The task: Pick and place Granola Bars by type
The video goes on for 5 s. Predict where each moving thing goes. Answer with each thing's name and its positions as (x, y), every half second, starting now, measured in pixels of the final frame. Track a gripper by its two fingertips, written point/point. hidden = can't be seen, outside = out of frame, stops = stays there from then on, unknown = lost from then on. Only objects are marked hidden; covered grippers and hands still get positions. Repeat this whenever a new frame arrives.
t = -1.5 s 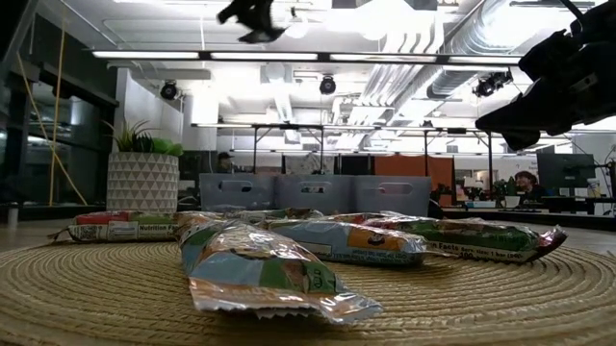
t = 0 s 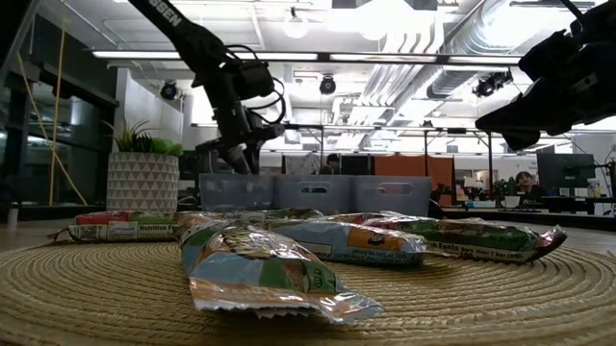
dark wrapped granola bar: (241, 192) (236, 201) (232, 209) stops
robot's left gripper: (250, 179)/(257, 178) (253, 177)/(269, 174) (284, 132)/(296, 123) (253, 67)/(259, 54) (202, 65)/(201, 44) (185, 99)/(192, 75) (182, 144)/(201, 124) (193, 167)/(218, 159) (182, 186)/(217, 185) (177, 196)/(210, 196) (169, 220)/(203, 222)

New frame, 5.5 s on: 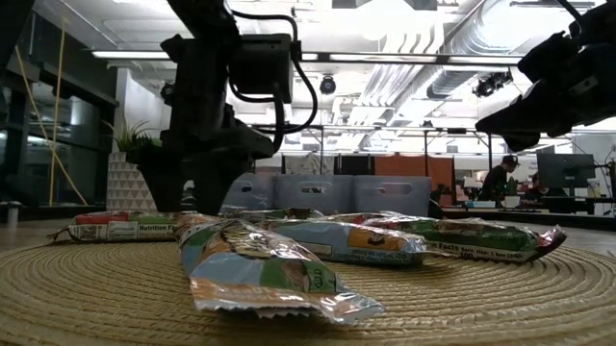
orange and green granola bar: (192, 219) (190, 212) (187, 209) (183, 208) (179, 207) (181, 210) (187, 215) (189, 218) (190, 215) (219, 176) (274, 106)
blue and orange granola bar: (258, 268) (248, 265) (239, 263) (230, 262) (221, 260) stops
blue and orange granola bar: (345, 241) (337, 241) (331, 240) (326, 239) (321, 239) stops
red and green granola bar: (464, 238) (456, 238) (448, 237) (442, 237) (435, 237) stops
red and green granola bar: (144, 227) (142, 226) (139, 226) (136, 225) stops
round woven placemat: (308, 293) (301, 292) (295, 291) (290, 290) (284, 289) stops
robot's left gripper: (172, 231)/(205, 233) (177, 232)/(198, 233) (177, 229)/(194, 231) (172, 226)/(189, 228) (172, 225)/(188, 227) (168, 224)/(193, 228) (168, 224)/(194, 227) (170, 224)/(188, 227) (172, 225)/(184, 226) (185, 197)/(195, 196) (286, 107)/(295, 101)

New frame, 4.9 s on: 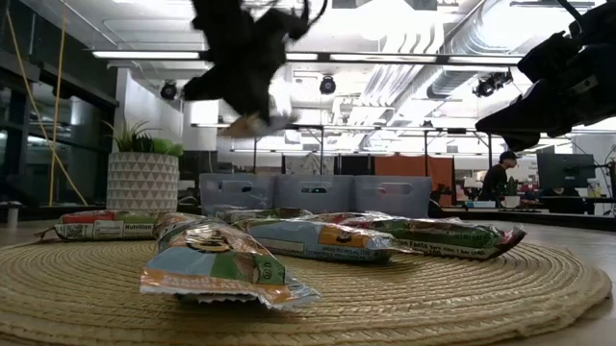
orange and green granola bar: (256, 126) (322, 54) (303, 95) (305, 160) (304, 181) hidden hidden hidden hidden hidden hidden
robot's left gripper: (259, 132)/(268, 127) (329, 40)/(337, 33) (304, 98)/(311, 93) (305, 167)/(312, 164) (301, 180)/(310, 178) (313, 170)/(330, 161) (305, 98)/(313, 81) (295, 72)/(298, 59) (283, 121)/(285, 109) (277, 169)/(270, 161) (270, 207)/(255, 204)

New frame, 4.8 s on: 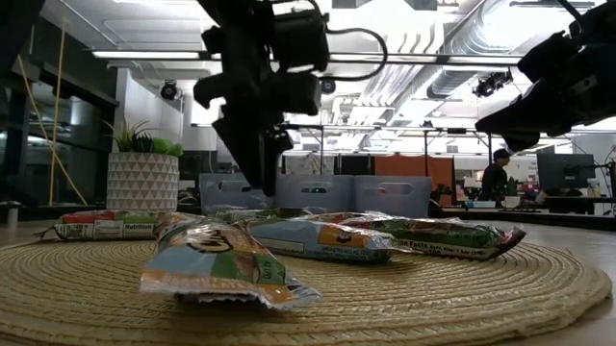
green granola bar: (263, 217) (264, 217) (265, 217) (268, 217) (274, 212) (314, 163) (364, 78) (368, 24) (325, 11) (310, 26) (308, 107)
robot's left gripper: (270, 194)/(258, 188) (276, 209)/(260, 209) (274, 231)/(256, 230) (276, 232)/(262, 232) (270, 230)/(265, 230) (303, 187)/(301, 187) (366, 89)/(367, 85) (376, 28)/(378, 23) (329, 19)/(331, 14) (313, 26)/(317, 22) (311, 112)/(316, 110)

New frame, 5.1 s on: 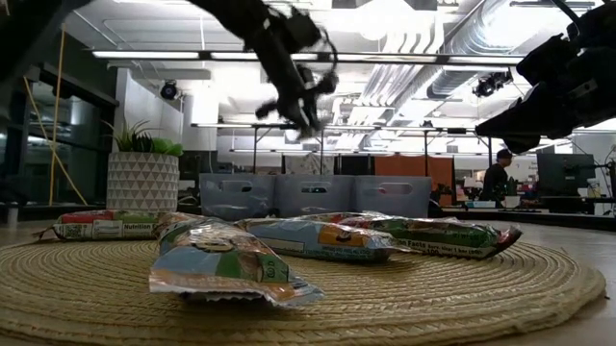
green granola bar: (308, 127) (307, 169) (308, 187) (310, 198) (312, 207) stops
robot's left gripper: (311, 132)/(317, 131) (312, 188)/(318, 187) (306, 193)/(317, 189) (319, 185)/(335, 175) (326, 125)/(336, 115) (290, 52)/(298, 42) (261, 27)/(279, 11) (221, 37)/(248, 12) (124, 46)/outside (220, 98)/(272, 52) (201, 138)/(259, 107)

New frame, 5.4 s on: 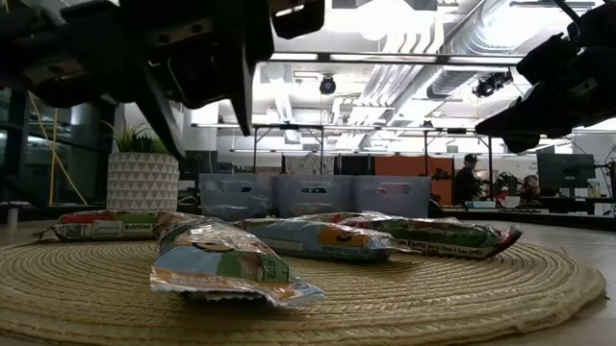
blue and orange granola bar: (222, 259) (222, 259) (222, 259) (222, 259) (222, 259) (233, 263) (251, 268) (278, 249) (308, 218) (346, 110) (371, 2)
blue and orange granola bar: (319, 238) (319, 238) (319, 238) (319, 238) (319, 238) (322, 239) (328, 239) (334, 238) (340, 237) stops
red and green granola bar: (430, 236) (430, 236) (430, 236) (430, 236) (430, 236) (433, 236) (437, 236) (441, 235) stops
red and green granola bar: (131, 225) (131, 225) (131, 225) (131, 225) (131, 225) (129, 225) (126, 225) (139, 225) (152, 225) stops
round woven placemat: (280, 286) (280, 286) (280, 286) (280, 286) (280, 286) (285, 287) (292, 289) (300, 285) (306, 281) stops
robot's left gripper: (183, 150)/(243, 129) (209, 164)/(293, 134) (131, 167)/(249, 146) (129, 205)/(247, 187) (119, 224)/(234, 210) (139, 250)/(259, 232) (159, 273)/(272, 253) (190, 269)/(248, 258) (218, 232)/(263, 223) (299, 137)/(336, 125) outside

